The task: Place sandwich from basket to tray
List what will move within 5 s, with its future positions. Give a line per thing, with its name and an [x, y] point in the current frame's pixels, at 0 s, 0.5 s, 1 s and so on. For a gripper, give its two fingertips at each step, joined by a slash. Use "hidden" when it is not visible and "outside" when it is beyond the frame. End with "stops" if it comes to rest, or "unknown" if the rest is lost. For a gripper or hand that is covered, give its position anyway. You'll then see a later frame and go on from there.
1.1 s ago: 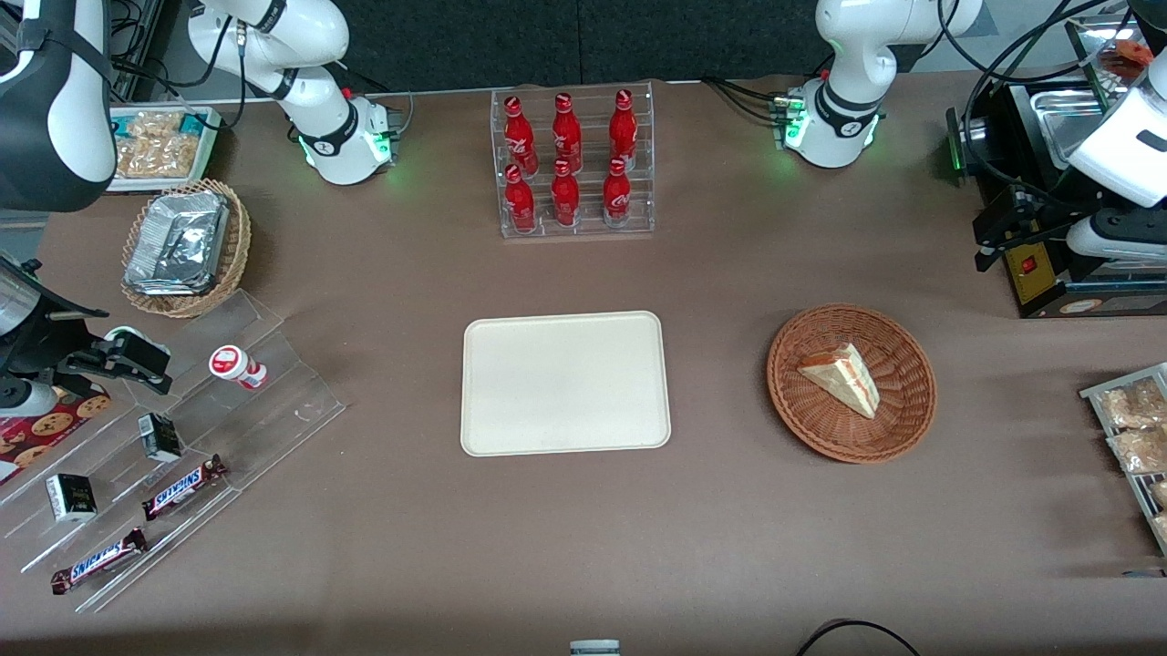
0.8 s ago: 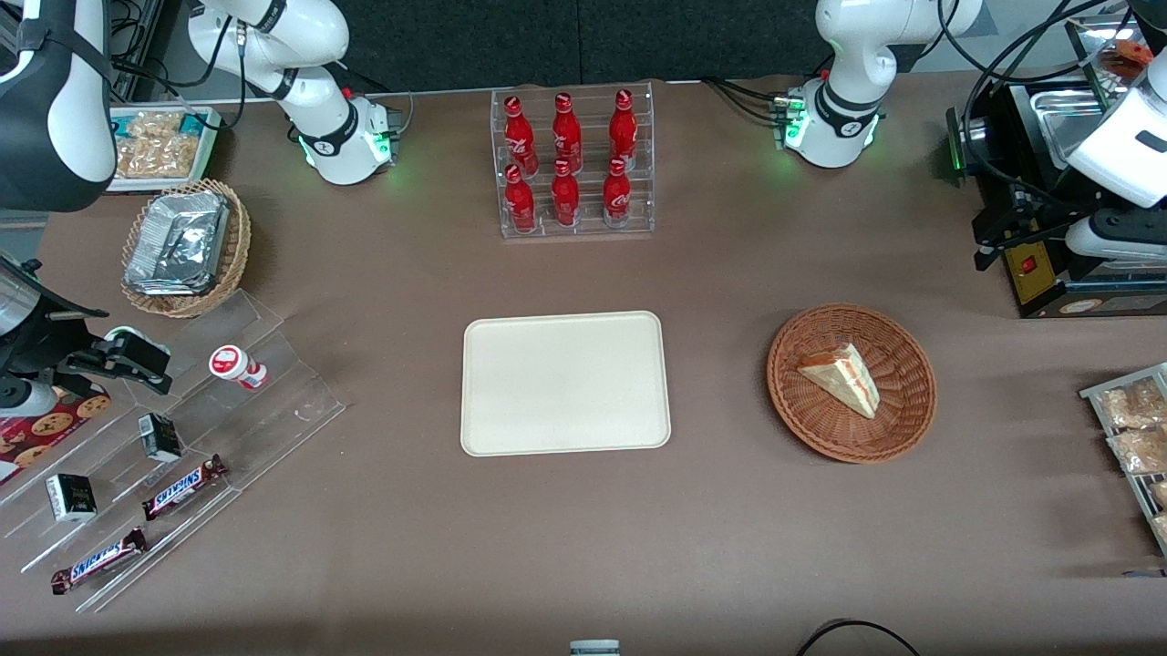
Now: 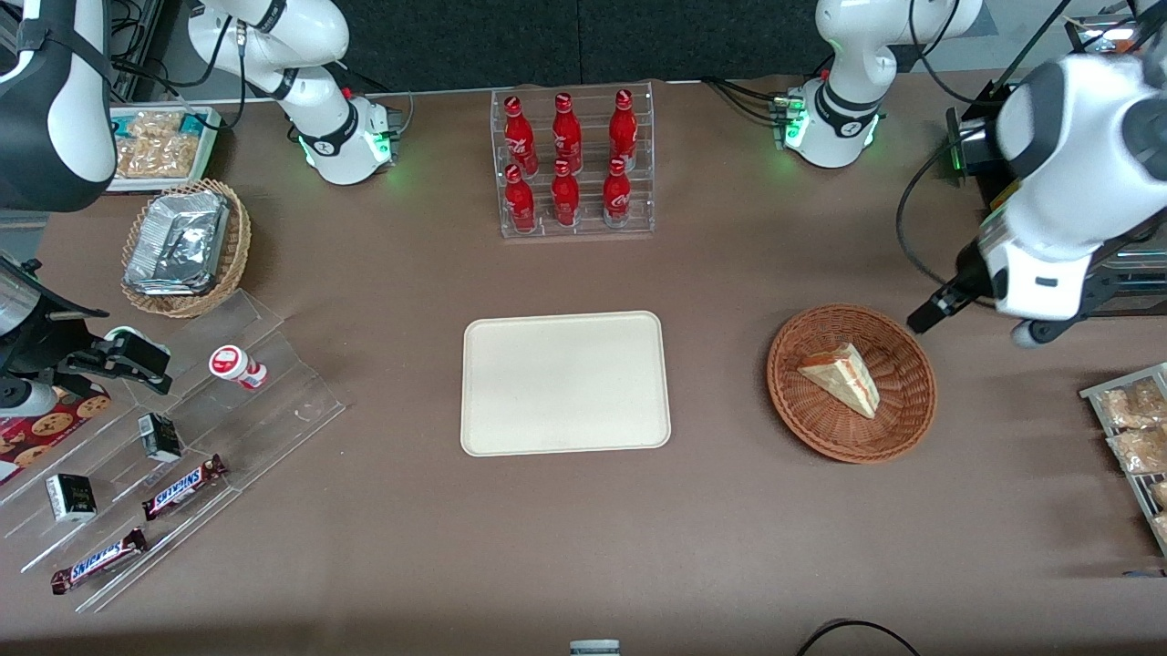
triangular sandwich: [842, 379] [842, 379] [842, 379] [842, 379] [840, 385] [815, 379] [726, 368] [636, 374] [582, 399] [573, 407] [574, 405]
gripper: [915, 327]/[960, 293] [874, 363]/[900, 321] [841, 388]/[860, 347] [833, 391]/[852, 351] [830, 383]/[839, 365] [820, 371]/[828, 364] [706, 333]/[717, 331] [625, 350]/[637, 349] [569, 370]/[584, 368] [562, 383]/[576, 380] [548, 384]/[581, 377]

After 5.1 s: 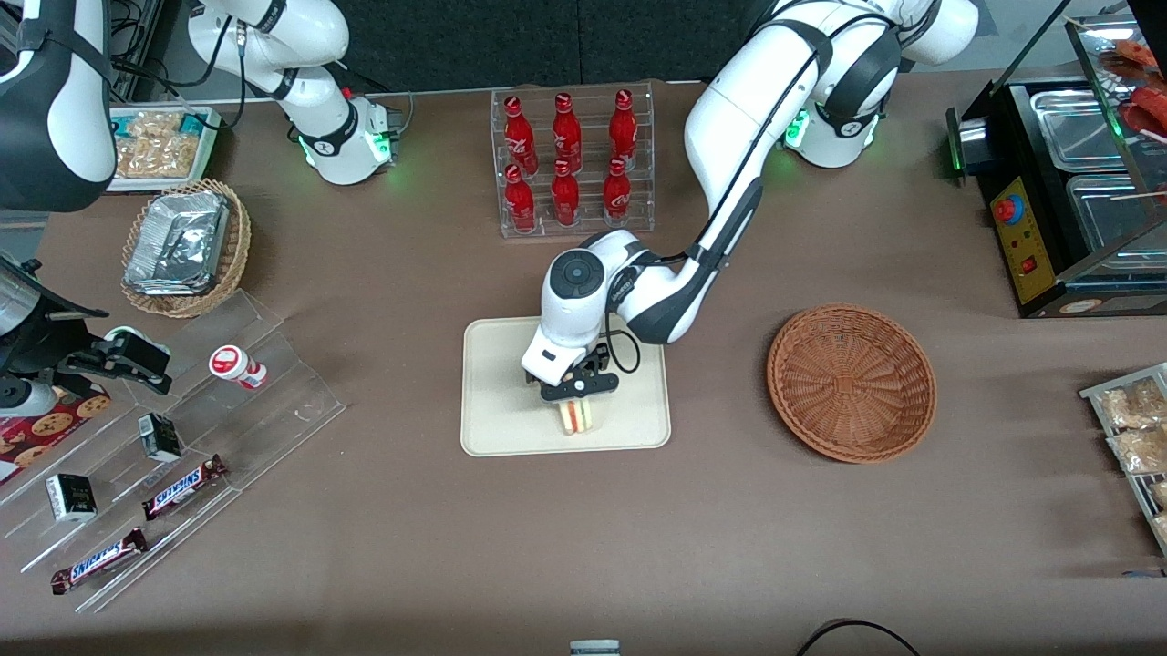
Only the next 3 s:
gripper: [544, 385]/[583, 377] [553, 407]/[602, 395] [596, 390]/[651, 378] [729, 372]/[788, 364] [864, 312]/[931, 316] [937, 259]/[1013, 263] [962, 262]/[1041, 265]

